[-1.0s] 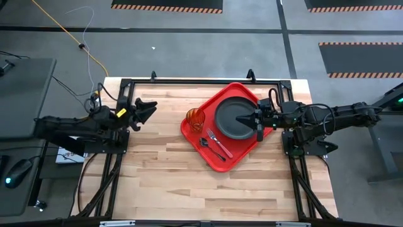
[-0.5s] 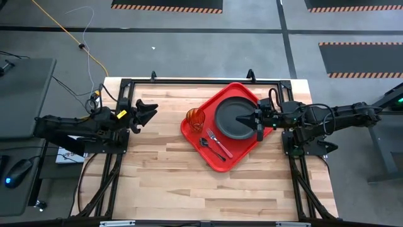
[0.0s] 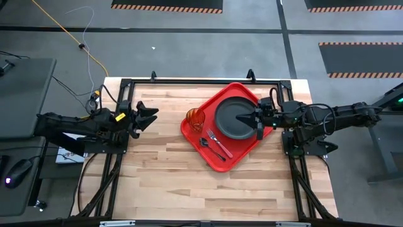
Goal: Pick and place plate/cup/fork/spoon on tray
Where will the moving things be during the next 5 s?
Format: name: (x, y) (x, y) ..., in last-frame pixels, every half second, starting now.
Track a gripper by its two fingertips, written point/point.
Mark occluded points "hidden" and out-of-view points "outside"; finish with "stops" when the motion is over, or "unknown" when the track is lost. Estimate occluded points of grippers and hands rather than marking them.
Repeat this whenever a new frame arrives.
robot's left gripper: (159, 111)/(158, 117) (157, 112)/(156, 119) (152, 113)/(150, 120) (159, 123)/(158, 126) (159, 124)/(159, 125) stops
robot's right gripper: (237, 117)/(237, 117) (237, 117)/(237, 117) (237, 116)/(237, 116) (237, 116)/(237, 116) (243, 115)/(243, 115) (261, 115)/(261, 115) (262, 121)/(262, 121) (256, 126)/(256, 126) (253, 133)/(253, 133) stops

